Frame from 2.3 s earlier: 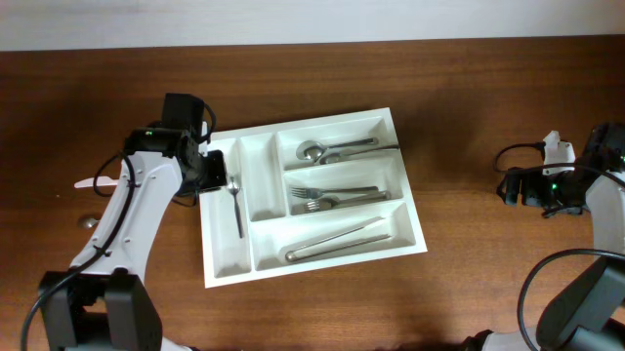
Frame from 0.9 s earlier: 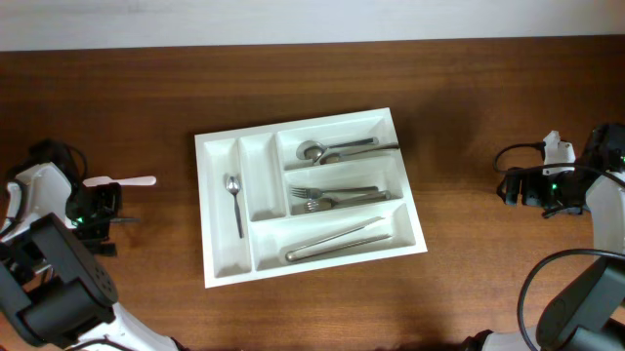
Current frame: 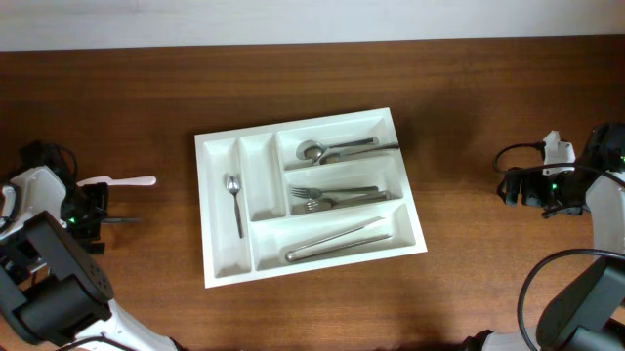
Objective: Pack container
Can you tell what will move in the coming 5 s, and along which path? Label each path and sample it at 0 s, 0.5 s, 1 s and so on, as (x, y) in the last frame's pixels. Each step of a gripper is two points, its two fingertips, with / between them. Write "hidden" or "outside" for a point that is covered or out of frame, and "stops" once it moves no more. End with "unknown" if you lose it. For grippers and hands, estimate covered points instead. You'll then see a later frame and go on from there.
small metal spoon: (108, 220) (108, 220) (107, 235) (103, 227) (162, 196) (207, 181) (224, 198) (228, 202) stops
robot's left gripper: (99, 253)/(102, 210) (104, 255)/(106, 213) (106, 240)/(106, 233) (105, 235)/(105, 235) (162, 173)/(162, 173) (208, 179)/(208, 178) (200, 185)/(218, 181) (121, 189)/(150, 149) (100, 211)/(100, 165) (115, 211)/(118, 168) (123, 207)/(126, 165)

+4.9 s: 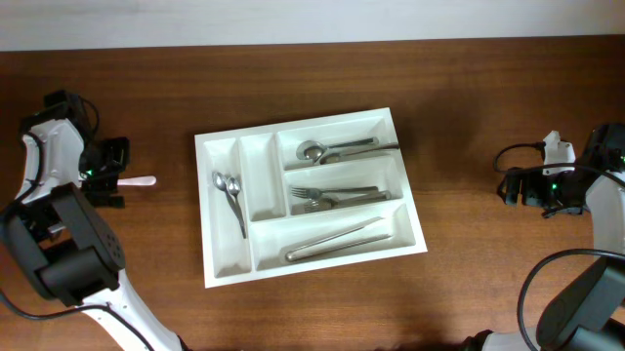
pale pink plastic knife: (115, 181) (115, 181) (115, 186) (111, 195) (106, 187) (200, 145) (252, 147) (265, 162) (268, 179) stops
robot's left gripper: (121, 205)/(125, 163) (126, 212)/(130, 172) (125, 214)/(129, 174) (121, 197)/(121, 191) (114, 197)/(115, 194) (193, 139)/(197, 138) (267, 151)/(271, 150) (265, 167)/(269, 166) (260, 170)/(273, 167) (242, 161)/(278, 153) (181, 120)/(239, 104)

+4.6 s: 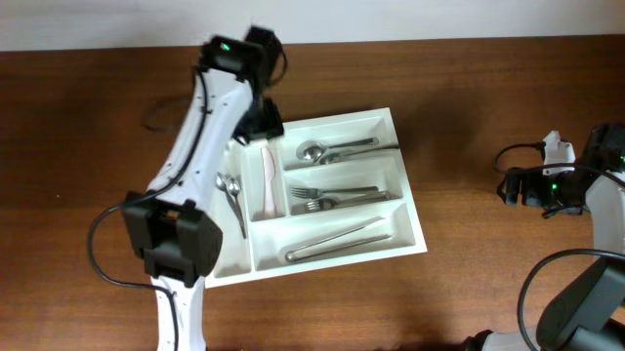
robot's left gripper: (231, 145)/(269, 136) (168, 123)/(230, 106) (153, 258)/(215, 234) (168, 283)/(221, 249) (194, 208)/(249, 202) (178, 195)/(237, 207) (170, 214)/(227, 222) (151, 221)/(208, 222) (160, 224)/(214, 224) stops

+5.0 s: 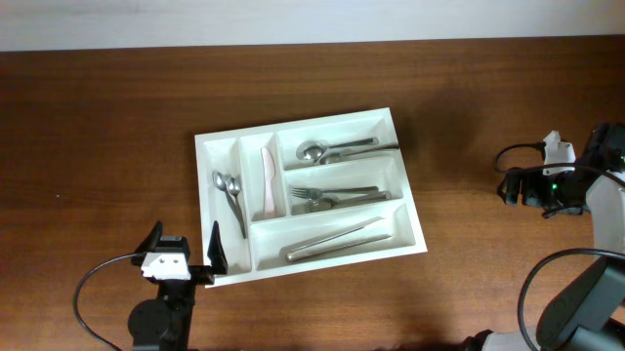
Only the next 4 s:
robot's right gripper: (500, 191)/(544, 198) (505, 181)/(550, 187) (521, 102)/(576, 96) (478, 155)/(551, 135) (447, 211)/(516, 191) (448, 205)/(512, 193) (438, 213)/(494, 202) (435, 218)/(489, 207) (435, 218)/(489, 207)

